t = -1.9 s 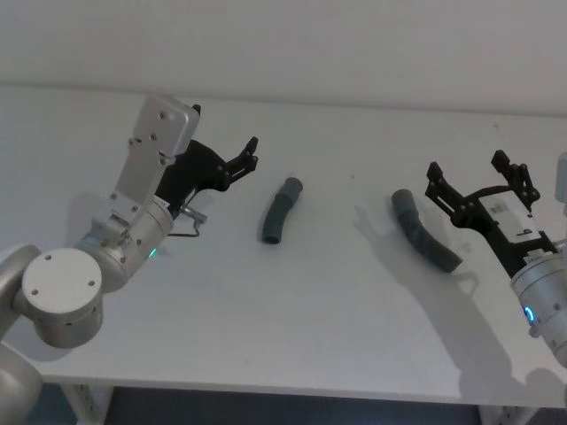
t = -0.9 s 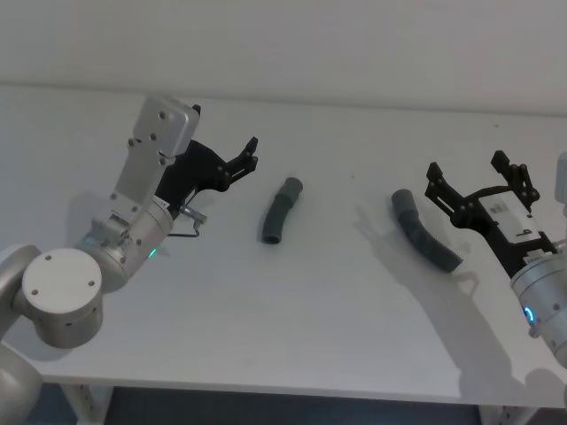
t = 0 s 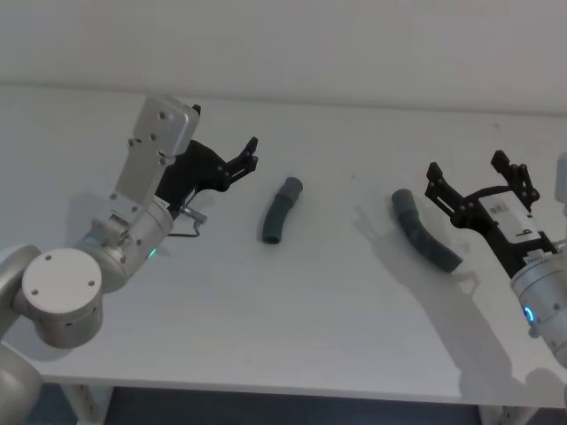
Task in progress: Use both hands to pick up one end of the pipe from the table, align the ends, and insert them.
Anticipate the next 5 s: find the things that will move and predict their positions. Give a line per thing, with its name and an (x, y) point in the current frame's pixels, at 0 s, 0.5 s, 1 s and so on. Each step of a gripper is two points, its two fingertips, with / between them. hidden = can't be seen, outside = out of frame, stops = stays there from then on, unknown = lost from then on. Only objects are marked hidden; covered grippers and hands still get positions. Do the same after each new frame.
gray hose with white connector: (283, 206) (283, 206) (283, 206) (283, 206) (283, 206) (283, 206) (283, 206) (281, 206) (276, 204) (271, 203) (266, 201)
robot's left gripper: (200, 109)/(254, 142) (200, 110)/(254, 143) (203, 126)/(255, 160) (225, 148)/(273, 182) (243, 160)/(289, 192) (249, 160)/(292, 191) (256, 166)/(299, 196) (255, 177)/(298, 205) (254, 184)/(289, 206) (255, 187)/(283, 205) (256, 189)/(280, 204)
robot's right gripper: (433, 165)/(495, 153) (433, 165)/(495, 153) (433, 165)/(495, 153) (433, 165)/(495, 153) (433, 165)/(495, 153) (433, 165)/(495, 153) (433, 165)/(495, 153) (433, 165)/(495, 153) (433, 165)/(495, 153) (430, 166)/(491, 151) (409, 184)/(463, 160)

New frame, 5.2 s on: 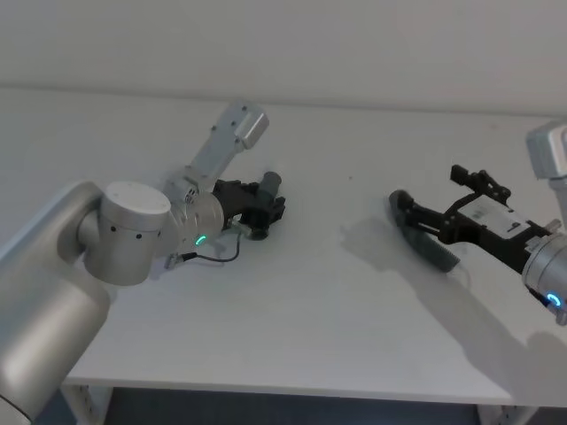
gray hose with white connector: (265, 201) (265, 202) (265, 202) (265, 202) (265, 202) (265, 202) (265, 201) (265, 201) (262, 189) (267, 160) (279, 154)
gray corrugated hose: (418, 235) (418, 235) (418, 235) (418, 235) (418, 235) (417, 235) (415, 235) (414, 235) (412, 218) (410, 189) (406, 189)
robot's left gripper: (257, 190)/(279, 204) (258, 192)/(276, 203) (259, 192)/(275, 202) (259, 193)/(275, 202) (259, 193)/(275, 202) (259, 193)/(275, 202) (259, 193)/(275, 203) (259, 193)/(275, 203) (261, 177)/(276, 188) (271, 145)/(285, 160) (285, 141)/(297, 160)
robot's right gripper: (400, 197)/(450, 169) (400, 216)/(448, 188) (404, 220)/(452, 195) (395, 228)/(444, 206) (389, 232)/(437, 212) (386, 239)/(431, 221) (395, 237)/(418, 227) (401, 236)/(414, 231) (400, 214)/(414, 209) (399, 187)/(412, 181) (395, 196)/(407, 186)

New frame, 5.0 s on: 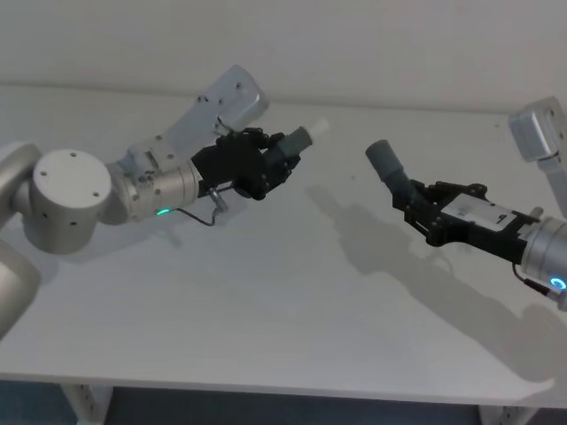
gray hose with white connector: (279, 154) (284, 170) (289, 186) (293, 199) (299, 206) (310, 212) (317, 219) (313, 228) (304, 231) (298, 230) (295, 231)
gray corrugated hose: (406, 189) (408, 206) (410, 223) (412, 236) (415, 242) (415, 242) (418, 240) (421, 240) (423, 243) (423, 250) (422, 253)
robot's left gripper: (285, 141)/(297, 160) (294, 155)/(302, 176) (296, 179)/(299, 201) (298, 192)/(299, 215) (302, 197)/(303, 220) (314, 204)/(316, 226) (325, 211)/(326, 234) (325, 221)/(325, 244) (314, 223)/(313, 246) (308, 220)/(306, 243) (304, 223)/(301, 245)
robot's right gripper: (395, 196)/(407, 186) (394, 218)/(402, 205) (400, 237)/(406, 221) (406, 247)/(411, 230) (408, 253)/(412, 236) (409, 253)/(413, 236) (411, 252)/(414, 235) (415, 250)/(419, 234) (417, 252)/(421, 235) (419, 265)/(421, 245) (421, 266)/(422, 246)

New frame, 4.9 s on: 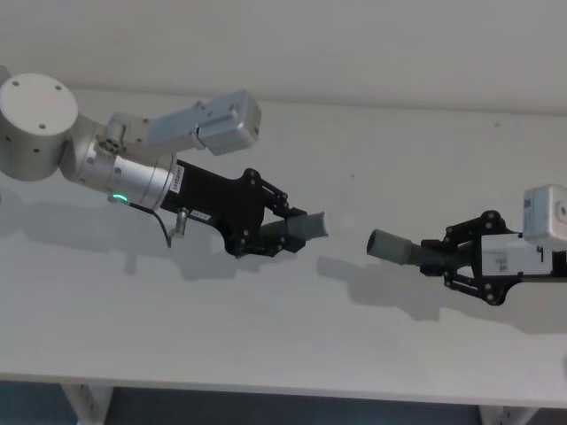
gray hose with white connector: (296, 229) (290, 239) (290, 240) (292, 239) (294, 241) (295, 246) (294, 247) (292, 247) stops
gray corrugated hose: (423, 255) (422, 246) (423, 248) (424, 254) (423, 254) (419, 255) (415, 256) (410, 255) (406, 254) (402, 254) (400, 252)
robot's left gripper: (305, 221)/(302, 244) (300, 231)/(297, 254) (299, 233)/(295, 255) (301, 230)/(298, 252) (304, 234)/(301, 256) (305, 239)/(301, 260) (303, 242)/(299, 263) (302, 242)/(298, 263) (300, 242)/(296, 263) stops
robot's right gripper: (422, 268)/(422, 248) (422, 258)/(423, 238) (423, 258)/(423, 239) (425, 266)/(425, 247) (424, 267)/(424, 247) (421, 266)/(421, 246) (417, 270)/(417, 250) (413, 268)/(412, 248) (408, 266)/(407, 246) (405, 266)/(403, 246) (402, 264)/(400, 245)

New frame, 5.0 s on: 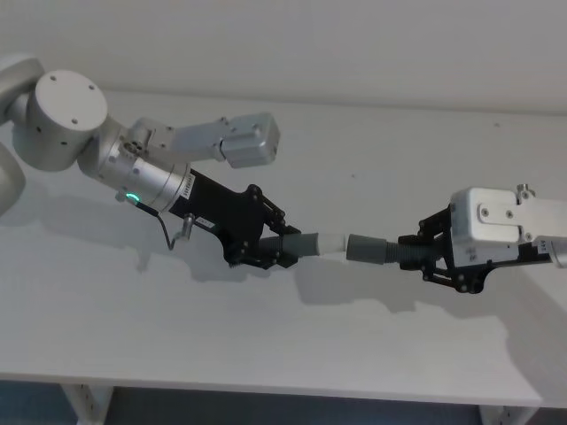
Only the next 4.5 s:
gray hose with white connector: (289, 245) (293, 246) (295, 248) (297, 250) (296, 250) (294, 249) (293, 248) (296, 248) (299, 248) (304, 247)
robot's left gripper: (298, 240)/(294, 261) (303, 240)/(299, 261) (307, 242)/(303, 263) (308, 244)/(303, 264) (307, 244)/(302, 265) (304, 243)/(300, 264) (302, 241)/(298, 262) (304, 242)/(301, 263) (308, 242)/(304, 263) (313, 241)/(309, 262)

